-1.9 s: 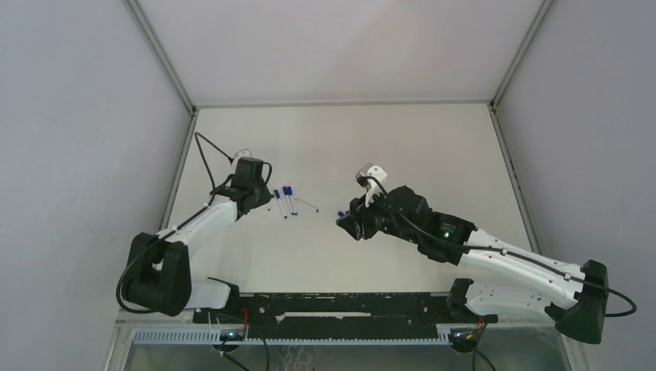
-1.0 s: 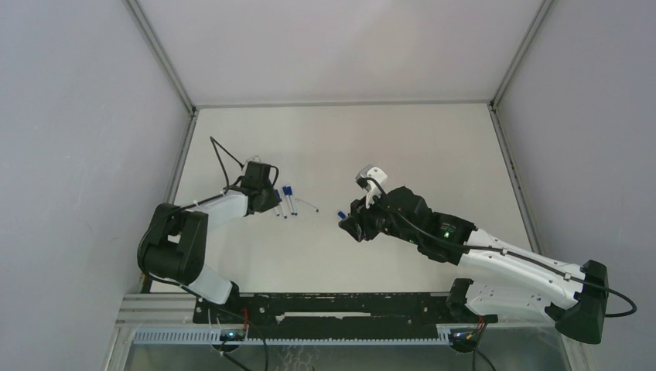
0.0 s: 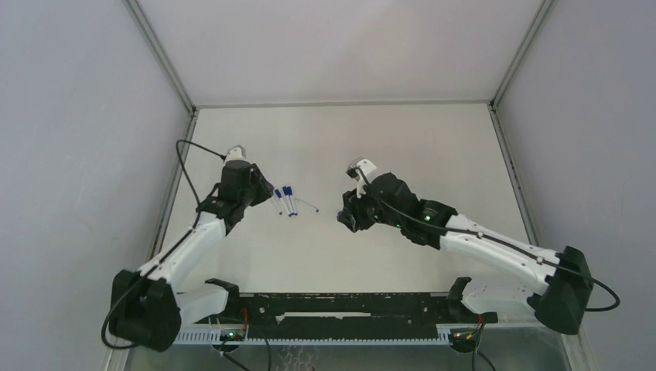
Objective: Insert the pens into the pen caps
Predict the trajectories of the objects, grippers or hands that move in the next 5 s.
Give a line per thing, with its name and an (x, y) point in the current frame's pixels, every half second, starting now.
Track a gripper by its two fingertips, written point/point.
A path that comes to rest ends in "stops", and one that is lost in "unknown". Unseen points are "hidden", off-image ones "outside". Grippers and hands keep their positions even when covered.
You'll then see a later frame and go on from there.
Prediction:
white pen with blue tip: (306, 205) (306, 205) (306, 205) (306, 205) (309, 204) (326, 192) (322, 173) (316, 165) (312, 170) (308, 173) (288, 173)
robot's left gripper: (265, 190)/(272, 187) (243, 187)/(258, 182) (227, 187)/(242, 181) (223, 186)/(239, 180) (226, 186)/(243, 180) (263, 182)/(277, 181) (302, 178)/(311, 183) (313, 176)/(321, 181) (317, 174)/(321, 177) (319, 176)/(320, 176) (313, 174)/(313, 174)
robot's right gripper: (338, 218)/(348, 210) (303, 203)/(311, 195) (303, 204)/(309, 198) (304, 203)/(307, 199) (305, 201)/(305, 201) (327, 193)/(327, 193) (323, 160)/(323, 160) (315, 158)/(315, 158) (310, 164)/(310, 164) (308, 167)/(308, 167) (317, 168)/(323, 164)

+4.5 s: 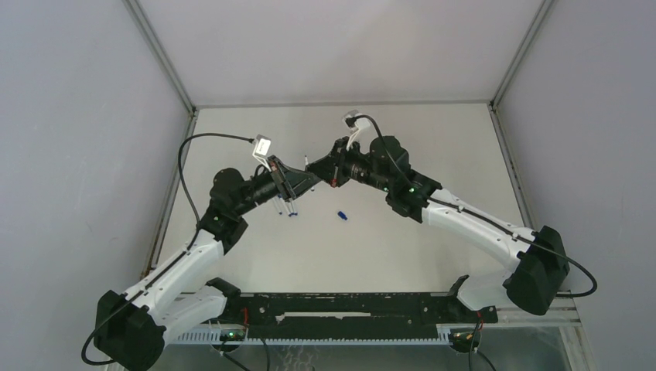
white pen with blue tip: (310, 173) (290, 173) (271, 172) (256, 172) stops
robot's left gripper: (319, 176)/(320, 176) (315, 174)/(315, 174) (284, 179)/(285, 179) (262, 175)/(263, 175) stops
robot's right gripper: (308, 167)/(308, 167) (315, 168)/(320, 165) (335, 195)/(344, 190) (333, 214)/(342, 209) (334, 214)/(342, 207) (339, 215)/(345, 210) (338, 214)/(343, 210) stops

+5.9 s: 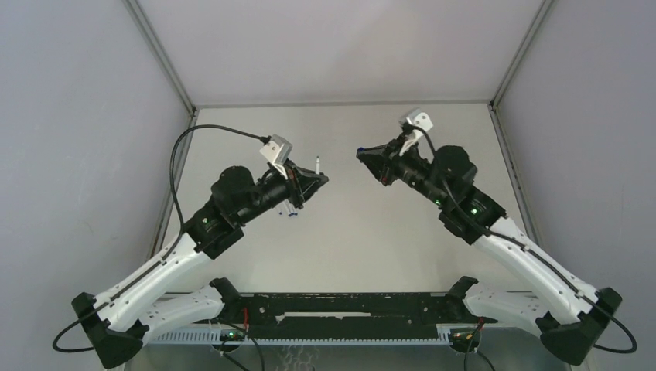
white pen with blue tip: (317, 173) (333, 181) (347, 186) (350, 185) (348, 184) (347, 184) (343, 183) (338, 181) (332, 181) (324, 175) (302, 138)
blue pen cap: (361, 153) (365, 152) (367, 153) (356, 161) (352, 164) (349, 165) (346, 166) (340, 165) (336, 166) (327, 160) (298, 120)
robot's left gripper: (326, 176)/(327, 176) (348, 182)/(349, 182) (358, 195)/(358, 195) (359, 196)/(359, 196) (357, 194)/(357, 194) (356, 193)/(356, 193) (355, 190)/(355, 191) (348, 184)/(348, 185) (338, 184)/(339, 184) (333, 187)/(333, 188) (314, 135)/(314, 136)
robot's right gripper: (360, 151)/(362, 150) (380, 141)/(381, 139) (364, 151)/(365, 149) (355, 158)/(356, 156) (352, 162)/(353, 160) (349, 163)/(349, 161) (346, 165)/(347, 163) (339, 162)/(340, 161) (333, 167)/(334, 165) (329, 174)/(330, 173) (324, 250)/(324, 250)

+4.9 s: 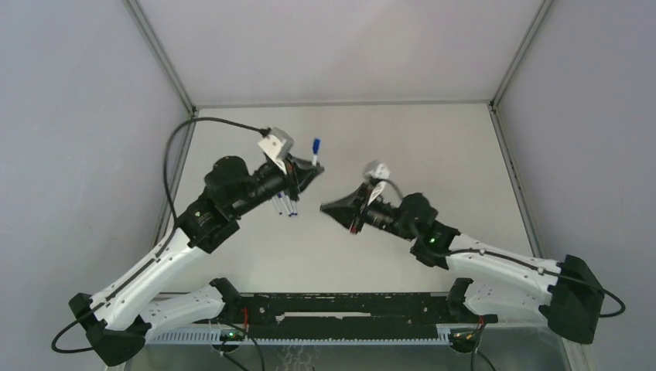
white pen with blue tip: (314, 163) (298, 136) (313, 152) (331, 168) (337, 172) (338, 172) (337, 172) (335, 171) (330, 180) (328, 173) (326, 166)
blue pen cap: (316, 147) (292, 118) (310, 134) (332, 151) hidden hidden hidden hidden hidden hidden hidden
robot's left gripper: (323, 168)/(323, 168) (305, 129)/(306, 129) (323, 153)/(324, 153) (347, 175)/(347, 175) (349, 176)/(349, 177) (349, 176)/(350, 177) (348, 174)/(348, 174) (345, 173)/(345, 173) (339, 182)/(339, 182) (329, 194)/(329, 194) (334, 169)/(334, 169)
robot's right gripper: (320, 207)/(320, 207) (339, 210)/(339, 210) (359, 153)/(373, 133) (346, 139)/(360, 119) (333, 149)/(343, 134) (330, 151)/(336, 140) (331, 147)/(331, 147) (329, 150)/(329, 150) (322, 163)/(322, 163) (313, 174)/(313, 174) (318, 143)/(319, 142)

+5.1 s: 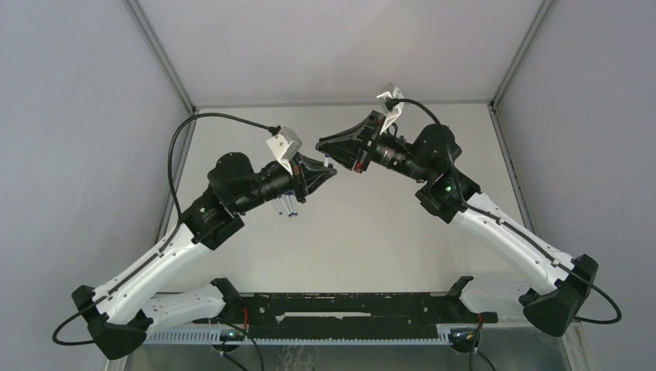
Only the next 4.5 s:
white pen with blue tip: (326, 165) (324, 165) (315, 161) (268, 184) (262, 199) (265, 205) stops
blue pen cap: hidden (323, 150) (312, 145) (265, 172) hidden hidden hidden (265, 194) stops
robot's left gripper: (335, 168)/(335, 168) (337, 172)/(337, 172) (327, 164)/(327, 164) (274, 191)/(275, 191) (265, 203)/(266, 203) (269, 208)/(269, 208) (267, 210)/(270, 208) (253, 186)/(261, 183) (206, 188)/(234, 182) (190, 201)/(220, 189)
robot's right gripper: (318, 143)/(320, 141) (351, 160)/(356, 146) (364, 187)/(372, 178) (366, 200)/(375, 195) (366, 202)/(375, 199) (368, 202)/(376, 201) (370, 201)/(378, 200) (384, 190)/(399, 188) (415, 185)/(444, 176) (426, 199)/(457, 188)

